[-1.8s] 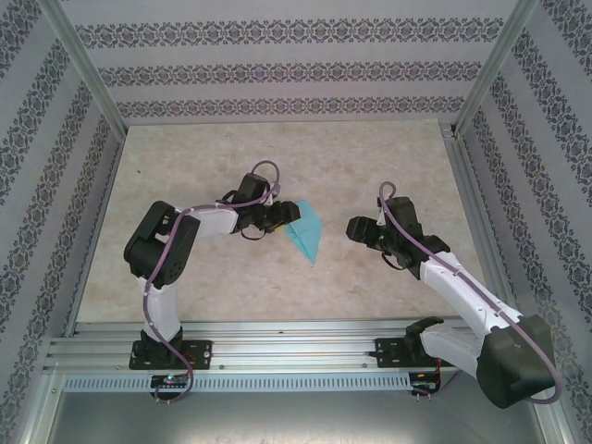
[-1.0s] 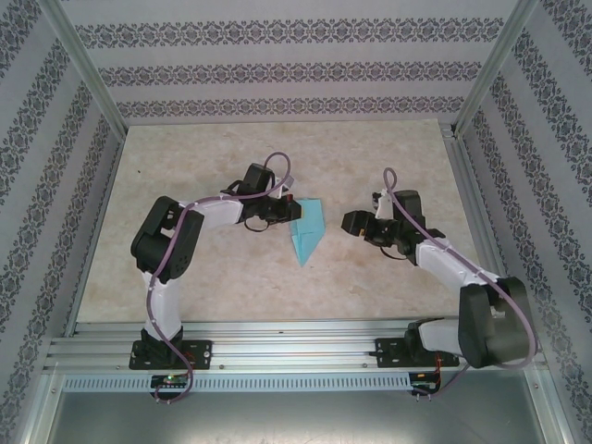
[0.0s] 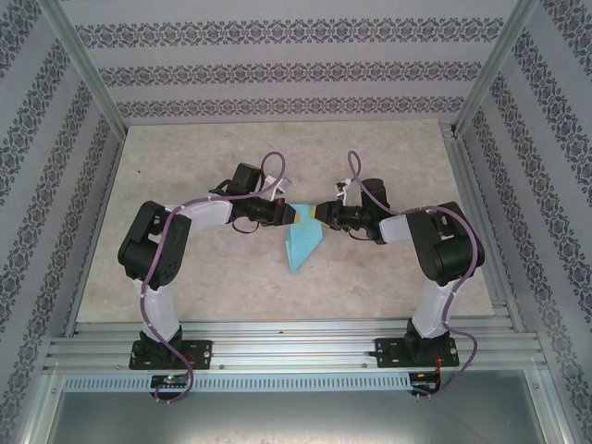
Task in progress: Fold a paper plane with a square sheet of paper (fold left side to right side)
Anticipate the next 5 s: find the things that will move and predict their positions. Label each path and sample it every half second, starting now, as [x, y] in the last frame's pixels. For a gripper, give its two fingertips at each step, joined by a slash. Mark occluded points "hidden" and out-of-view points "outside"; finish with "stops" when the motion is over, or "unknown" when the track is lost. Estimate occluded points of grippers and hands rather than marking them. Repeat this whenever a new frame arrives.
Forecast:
folded light blue paper: [302, 234] [303, 243] [305, 247] [306, 251] [305, 253] stops
robot's left gripper: [298, 221]/[299, 221] [274, 218]/[286, 218] [285, 248]/[301, 255] [299, 261]/[317, 270] [296, 262]/[309, 268] [300, 265]/[306, 268] [300, 266]/[307, 269] [300, 270]/[306, 273] [302, 273]/[304, 274] [298, 268]/[299, 268] [300, 268]/[300, 268]
robot's right gripper: [309, 214]/[312, 217] [316, 225]/[316, 225] [317, 228]/[317, 228] [314, 231]/[315, 231] [310, 231]/[311, 231] [310, 232]/[315, 236] [319, 230]/[326, 236] [315, 237]/[323, 244] [315, 241]/[323, 248] [325, 232]/[336, 240] [309, 240]/[313, 243]

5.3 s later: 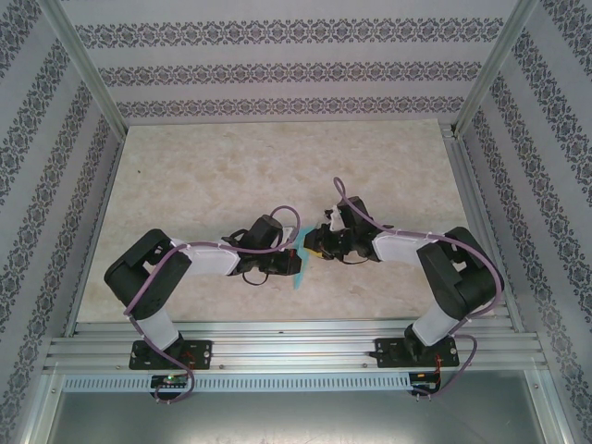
robot's left gripper: [301, 268]/[301, 268] [300, 270]/[301, 270] [296, 266]/[302, 266] [283, 250]/[290, 248] [292, 245]/[297, 242] [295, 246]/[299, 244] stops
robot's right gripper: [302, 247]/[306, 250] [299, 249]/[303, 253] [300, 251]/[304, 254] [299, 250]/[304, 254] [299, 250]/[304, 254] [299, 250]/[304, 254] [299, 248]/[304, 252] [289, 259]/[293, 261] [286, 268]/[292, 270] [289, 273]/[294, 275] [292, 268]/[300, 270]

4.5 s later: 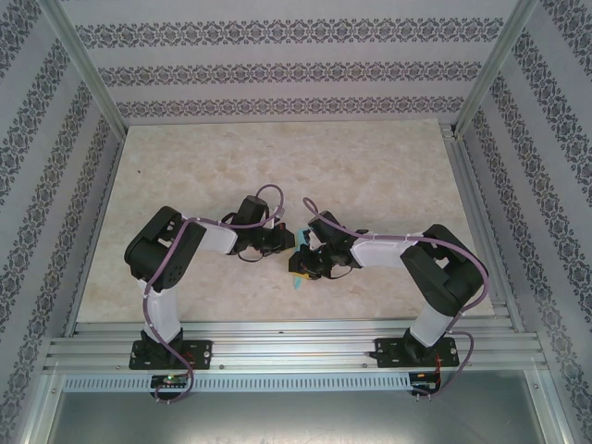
robot's left gripper: [297, 245]/[297, 245] [297, 246]/[297, 246] [297, 246]/[297, 246] [297, 246]/[297, 246] [297, 246]/[297, 246] [298, 246]/[298, 246] [298, 246]/[298, 246] [298, 246]/[298, 246] [298, 246]/[298, 246] [295, 241]/[296, 240] [295, 233]/[295, 233]
robot's right gripper: [289, 273]/[294, 275] [292, 268]/[302, 270] [296, 274]/[312, 275] [297, 277]/[309, 278] [300, 276]/[308, 277] [287, 268]/[293, 269] [288, 274]/[294, 275] stops

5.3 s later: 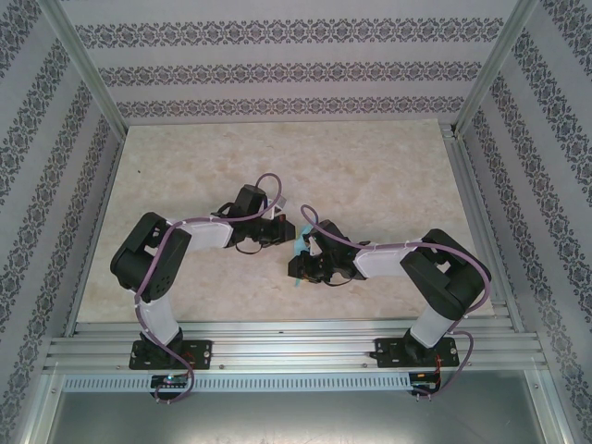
robot's left gripper: [298, 237]/[298, 237] [298, 239]/[298, 239] [304, 245]/[304, 245] [302, 254]/[303, 254] [302, 255]/[303, 255] [302, 255]/[303, 255] [304, 255]/[304, 255] stops
robot's right gripper: [288, 276]/[294, 278] [288, 276]/[294, 278] [288, 275]/[295, 278] [288, 275]/[294, 277] [310, 246]/[316, 249] [309, 245]/[311, 246] [306, 245]/[307, 246] [308, 244]/[310, 245] [313, 238]/[315, 239] [330, 211]/[333, 212] [309, 228]/[312, 230]

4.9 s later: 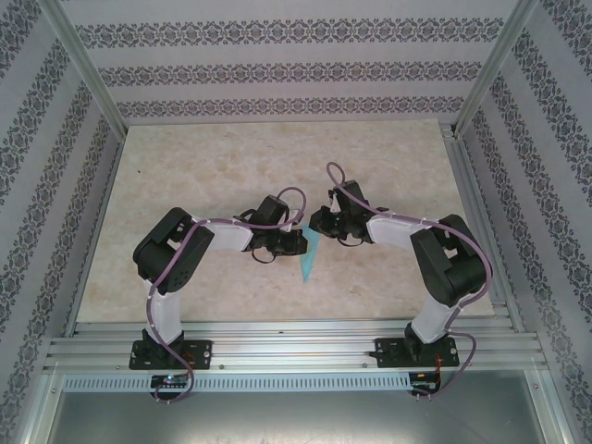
robot's left gripper: [306, 252]/[307, 252] [304, 253]/[305, 253] [307, 255]/[307, 255] [313, 251]/[313, 251] [311, 259]/[312, 259] [310, 263]/[310, 263] [313, 280]/[313, 280] [310, 290]/[310, 290] [304, 269]/[304, 269] [309, 244]/[309, 244] [321, 233]/[321, 233]
robot's right gripper: [311, 225]/[314, 226] [310, 231]/[312, 232] [308, 230]/[311, 231] [308, 230]/[310, 231] [308, 230]/[310, 231] [309, 232]/[311, 233] [309, 231]/[311, 233] [309, 231]/[311, 233] [311, 221]/[317, 224] [326, 222]/[329, 224] [323, 247]/[326, 249]

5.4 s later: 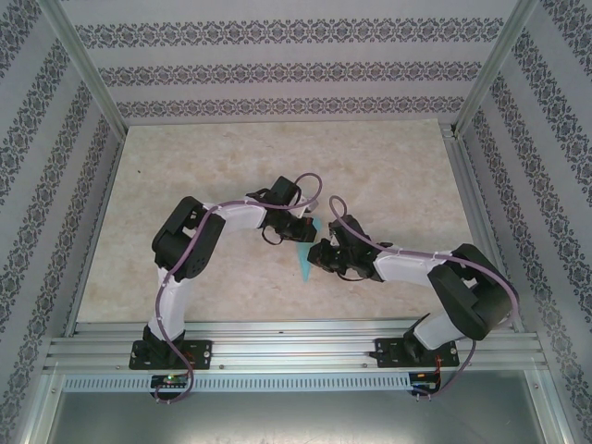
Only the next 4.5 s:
robot's left gripper: [314, 240]/[315, 240] [314, 242]/[314, 242] [314, 242]/[314, 242] [314, 242]/[314, 243] [311, 207]/[317, 206] [249, 201]/[257, 197] [265, 213]/[273, 209] [308, 220]/[315, 217] [314, 220]/[320, 218] [313, 221]/[319, 218]
robot's right gripper: [308, 258]/[311, 259] [304, 260]/[307, 261] [301, 267]/[304, 268] [299, 280]/[303, 281] [310, 263]/[321, 266] [300, 247]/[317, 245] [325, 249]/[330, 249] [323, 245]/[333, 246] [300, 252]/[315, 252] [299, 258]/[318, 257]

